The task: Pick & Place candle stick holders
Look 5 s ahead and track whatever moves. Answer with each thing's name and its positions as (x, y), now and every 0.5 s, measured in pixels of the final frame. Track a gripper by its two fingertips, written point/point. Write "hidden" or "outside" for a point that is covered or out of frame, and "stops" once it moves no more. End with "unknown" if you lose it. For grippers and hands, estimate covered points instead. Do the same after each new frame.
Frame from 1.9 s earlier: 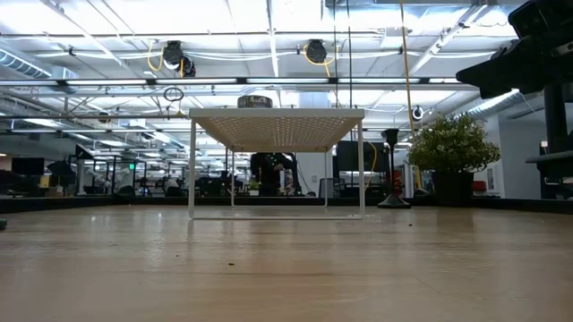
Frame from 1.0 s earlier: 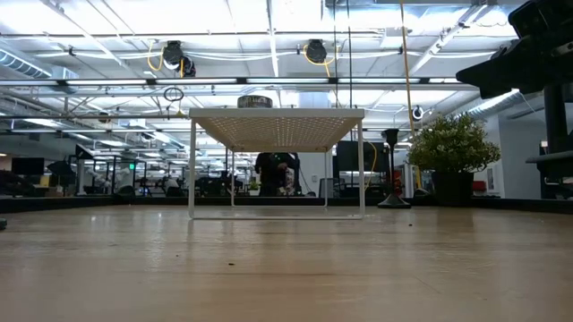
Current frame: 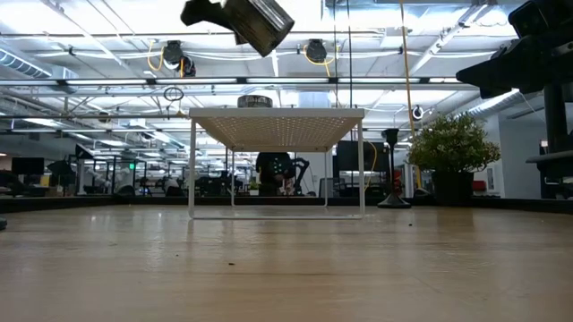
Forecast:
silvery glass candle holder: (258, 21) (277, 44) (296, 66) (283, 77) (262, 85) (244, 92) (244, 98) stops
robot's left gripper: (245, 31)/outside (280, 42)/(302, 21) (290, 62)/(311, 52) (253, 77)/(270, 72) (239, 83)/(255, 78) (235, 98)/(252, 95) (235, 102)/(252, 100) (236, 102)/(252, 99) (234, 99)/(252, 95) (238, 95)/(257, 88) (233, 47)/(252, 33)

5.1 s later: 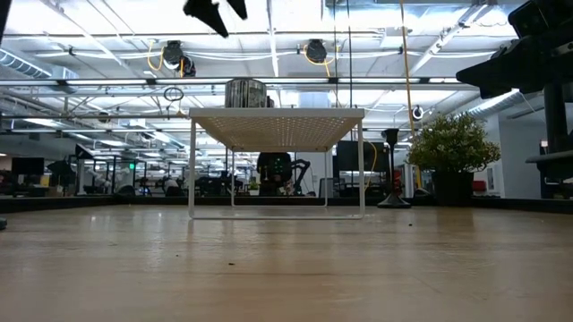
robot's left gripper: (228, 35)/(245, 19) (193, 1)/outside outside (183, 21)/outside (164, 51)/(157, 10) (151, 120)/(148, 83) (156, 121)/(153, 87) (157, 117)/(155, 81) stops
robot's right gripper: (456, 76)/(456, 76) (456, 76)/(456, 76) (456, 76)/(456, 76) (455, 75)/(455, 75) (456, 10)/(456, 10) (450, 14)/(450, 14) (436, 7)/(436, 7) (474, 40)/(473, 41) (549, 23)/(548, 40) (554, 13)/(556, 35) outside/(551, 33)

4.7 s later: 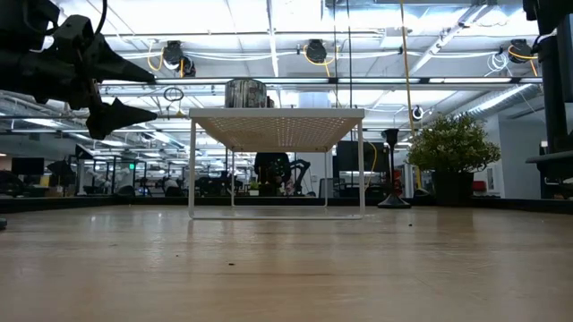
robot's right gripper: (546, 6)/(547, 31) outside/(554, 39) outside outside outside outside outside outside outside outside outside

